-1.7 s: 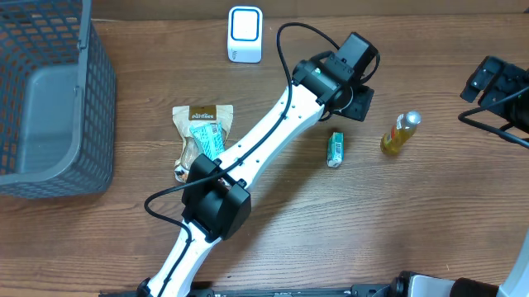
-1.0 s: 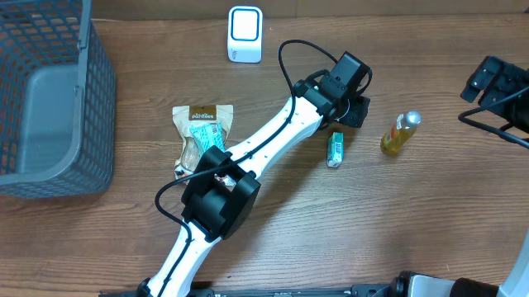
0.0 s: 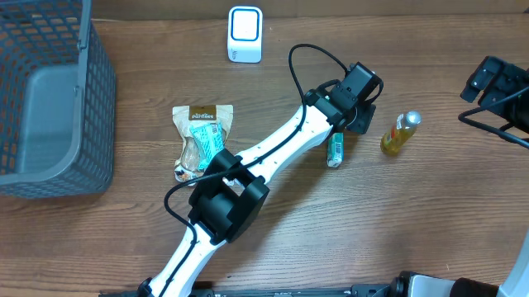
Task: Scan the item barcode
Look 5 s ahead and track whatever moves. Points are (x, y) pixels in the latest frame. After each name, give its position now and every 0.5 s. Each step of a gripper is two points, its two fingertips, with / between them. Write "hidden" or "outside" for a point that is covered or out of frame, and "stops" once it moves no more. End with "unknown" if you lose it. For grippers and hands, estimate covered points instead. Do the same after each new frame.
small teal tissue pack: (335, 149) (335, 149) (335, 149) (335, 149) (335, 149) (335, 149) (333, 150) (319, 150) (287, 132) (268, 125) (271, 132)
robot's left gripper: (343, 109)/(365, 115) (338, 117)/(360, 123) (338, 103)/(374, 116) (328, 104)/(367, 118) (320, 135)/(347, 144) (320, 146)/(348, 147) (325, 155)/(340, 155) (315, 157)/(318, 157) (280, 126)/(283, 126) (258, 127)/(262, 127) (272, 140)/(276, 139)

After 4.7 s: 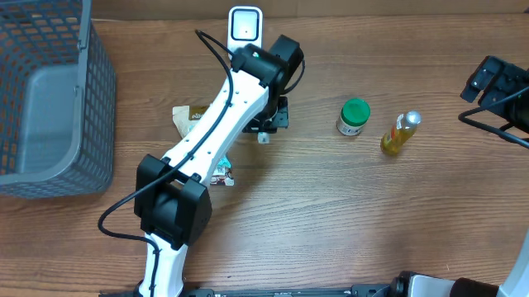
small teal tissue pack: (264, 126) (276, 135) (287, 144) (298, 153) (298, 154) (298, 155) (298, 155) (298, 155) (298, 155) (288, 154) (277, 153)
robot's left gripper: (260, 131)/(264, 131) (278, 145)/(283, 145) (289, 156)/(295, 156) (291, 157)/(299, 157) (289, 156)/(301, 157) (281, 156)/(305, 158) (295, 134)/(302, 134) (315, 152)/(317, 152) (308, 161)/(311, 162) (282, 156)/(287, 157) (274, 154)/(285, 156)

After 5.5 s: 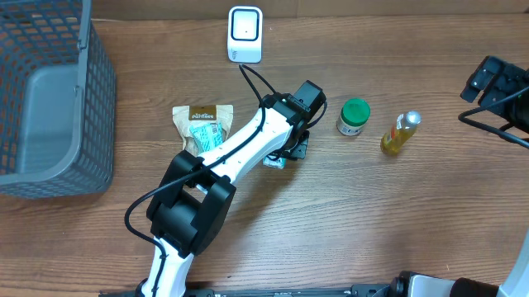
small teal tissue pack: (277, 153) (277, 153) (278, 153) (279, 153) (281, 151) (283, 148) (288, 120) (276, 140) (265, 159) (273, 119) (266, 34)
robot's left gripper: (278, 150)/(288, 152) (277, 148)/(286, 150) (279, 150)/(289, 153) (276, 152)/(286, 155) (279, 154)/(280, 154) (285, 147)/(286, 147) (286, 121)/(286, 121) (271, 148)/(271, 148) (268, 159)/(268, 159) (283, 115)/(283, 115) (264, 17)/(264, 17)

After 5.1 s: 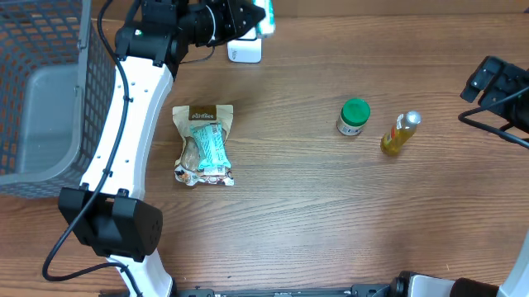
small teal tissue pack: (264, 17) (267, 8) (252, 13) (239, 19) (250, 25) (278, 40) (310, 137) (329, 171) (339, 179) (348, 182) (354, 183)
robot's left gripper: (257, 14)/(257, 14) outside (237, 18)/(237, 17) (237, 22)/(238, 22) (247, 20)/(247, 20) (279, 46)/(279, 45) (313, 139)/(313, 139) (334, 175)/(334, 175) (350, 176)/(350, 176) (354, 177)/(356, 178) (350, 174)/(355, 176)

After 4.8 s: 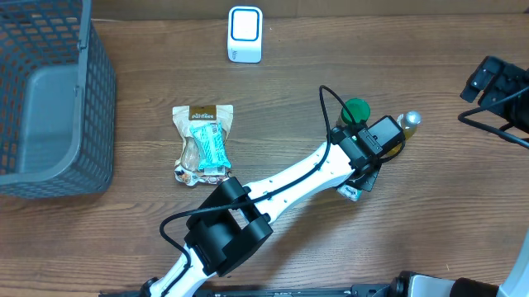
teal soft wipes packet: (210, 146) (210, 146) (210, 146) (210, 146) (210, 146) (211, 147) (212, 149) (227, 142) (264, 158) (264, 163) (264, 164)
robot's left gripper: (349, 174)/(357, 177) (331, 163)/(340, 166) (256, 141)/(267, 143) (188, 131)/(209, 130) (194, 145)/(211, 142) (198, 155)/(215, 151) (206, 156)/(206, 156) (222, 145)/(222, 145) (257, 162)/(260, 162) (245, 158)/(262, 159) (244, 165)/(257, 165)

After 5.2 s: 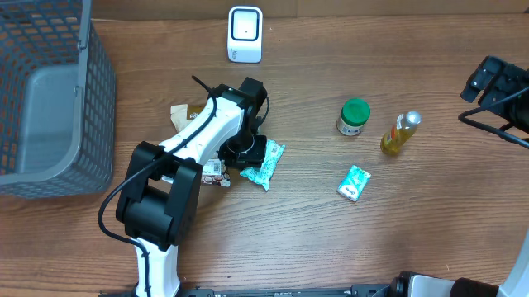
teal soft wipes packet: (264, 164) (264, 164) (261, 163) (260, 167) (260, 167) (260, 167) (259, 165) (271, 166) (284, 172) (288, 176) (276, 180)
robot's left gripper: (242, 169)/(257, 170) (243, 170)/(258, 170) (248, 173)/(255, 173) (246, 165)/(257, 166) (237, 165)/(251, 167) (237, 173)/(252, 174) (248, 175)/(249, 175) (257, 163)/(258, 164) (268, 175)/(269, 176) (274, 179)/(274, 180) (261, 181)/(262, 182)

